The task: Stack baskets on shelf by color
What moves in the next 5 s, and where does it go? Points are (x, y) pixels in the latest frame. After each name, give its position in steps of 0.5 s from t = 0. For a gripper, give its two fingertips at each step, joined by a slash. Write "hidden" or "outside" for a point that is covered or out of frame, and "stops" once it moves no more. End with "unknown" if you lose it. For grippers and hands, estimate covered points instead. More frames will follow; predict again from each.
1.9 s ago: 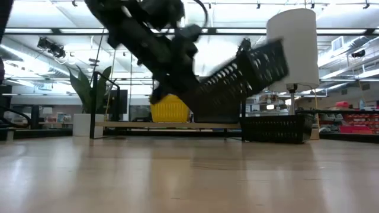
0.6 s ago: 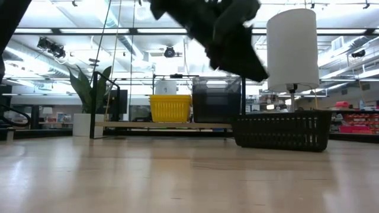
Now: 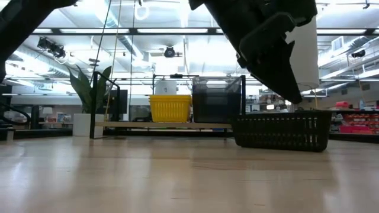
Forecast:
black perforated plastic basket: (281, 130) (281, 130) (281, 130) (280, 128) (282, 100) (280, 101) (279, 110) (281, 117) (280, 126) (278, 126) (241, 116)
black perforated plastic basket: (276, 129) (276, 129) (276, 129) (276, 129) (276, 129) (276, 129) (277, 129) (280, 130) (280, 130) (277, 130) (240, 120)
robot's left gripper: (292, 100)/(297, 102) (291, 101)/(293, 105) (283, 118)/(283, 123) (277, 132)/(276, 134) (276, 107)/(276, 108) (273, 101)/(273, 101) (274, 116)/(274, 117) (277, 110)/(275, 115) (279, 106)/(278, 110) (264, 124)/(261, 127) (194, 119)/(192, 119)

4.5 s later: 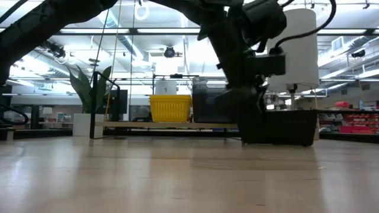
black perforated plastic basket: (278, 126) (241, 116) (205, 105) (153, 95) (117, 112) (98, 122) (102, 122) (102, 122) (97, 122) (99, 108) (109, 96)
black perforated plastic basket: (277, 130) (240, 120) (204, 110) (152, 99) (116, 117) (98, 127) (102, 127) (102, 127) (97, 126) (99, 112) (108, 100)
robot's left gripper: (264, 124)/(261, 127) (194, 119)/(192, 119) (169, 111)/(167, 111) (114, 94)/(112, 94) (64, 119)/(61, 119) (81, 111)/(57, 112) (117, 74)/(115, 66) (115, 101)/(118, 99) (107, 122)/(106, 123) (88, 108)/(86, 108) (109, 88)/(108, 88)

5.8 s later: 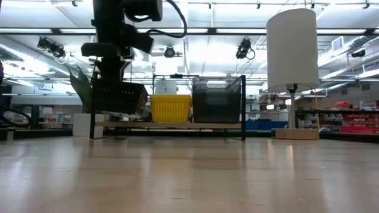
black perforated plastic basket: (120, 98) (124, 99) (128, 101) (129, 103) (124, 104) (124, 108) stops
black perforated plastic basket: (120, 101) (123, 102) (128, 103) (128, 105) (124, 106) (124, 110) stops
robot's left gripper: (119, 94)/(118, 94) (123, 96)/(122, 97) (126, 98)/(126, 98) (129, 98)/(129, 98) (124, 100)/(124, 101) (125, 105)/(125, 105) (125, 105)/(124, 106) (127, 82)/(127, 84) (143, 24)/(141, 21) (130, 33)/(127, 31) (114, 28)/(114, 28)
robot's right gripper: outside outside outside outside outside outside outside outside outside outside (298, 1)/(293, 11)

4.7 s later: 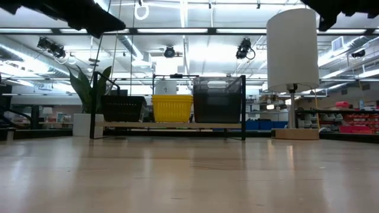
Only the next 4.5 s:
robot's left gripper: (125, 26)/(124, 24) (106, 28)/(106, 28) (101, 47)/(101, 47) (96, 39)/(96, 39) (93, 37)/(91, 34) stops
robot's right gripper: outside (293, 16)/(289, 25) (287, 24)/(284, 33) (285, 44)/(283, 52) stops

